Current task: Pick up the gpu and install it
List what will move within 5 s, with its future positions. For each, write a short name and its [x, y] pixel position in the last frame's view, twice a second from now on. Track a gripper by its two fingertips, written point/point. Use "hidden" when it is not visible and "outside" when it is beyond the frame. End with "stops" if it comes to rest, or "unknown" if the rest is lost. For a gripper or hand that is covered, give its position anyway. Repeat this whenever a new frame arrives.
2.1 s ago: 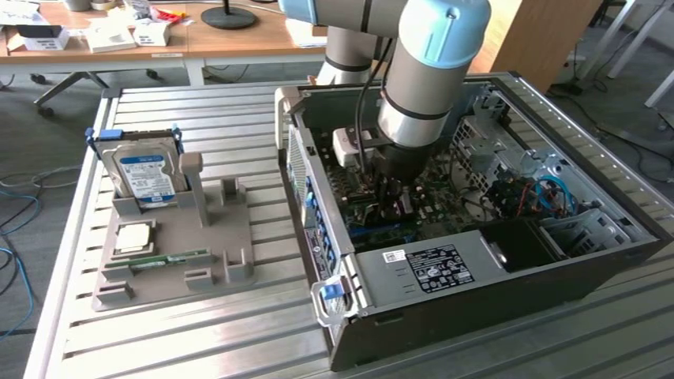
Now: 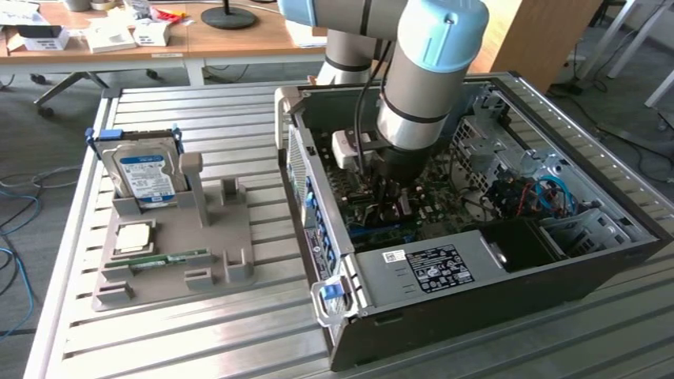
gripper: [376, 210]/[381, 223] [377, 208]/[382, 220] [377, 208]/[382, 220] [378, 206]/[383, 218] [380, 199]/[385, 212] [382, 190]/[388, 203] [385, 181]/[390, 194] [387, 174]/[393, 186] [389, 167]/[395, 179] stops

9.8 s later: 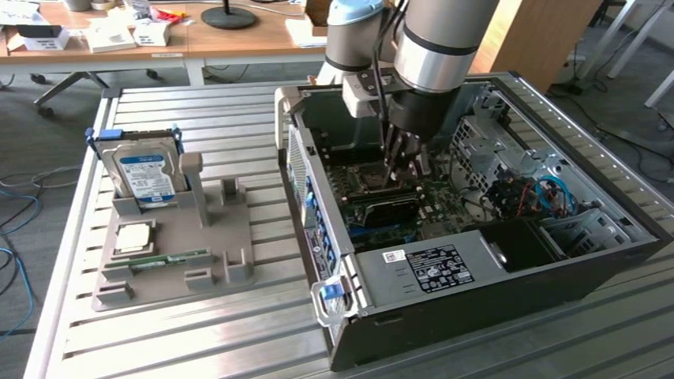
gripper: [390, 184]/[390, 184] [389, 186]/[389, 187] [387, 184]/[387, 184] [385, 183]/[385, 184] [384, 187]/[384, 188] [382, 191]/[383, 192] [382, 192]/[382, 193] [380, 193]/[380, 194] [378, 197]/[378, 197] stops

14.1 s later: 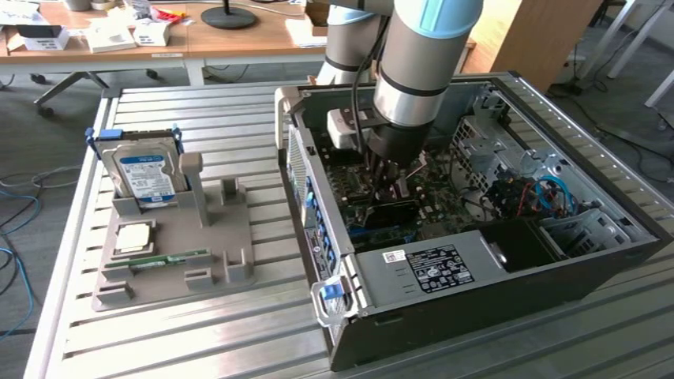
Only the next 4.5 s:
gripper: [375, 203]/[375, 203] [375, 203]/[375, 203] [376, 202]/[376, 202] [376, 198]/[377, 199] [377, 195]/[378, 195] [379, 190]/[379, 191] [379, 190]/[379, 190] [382, 189]/[382, 189] [388, 188]/[388, 189] [389, 188]/[389, 188]

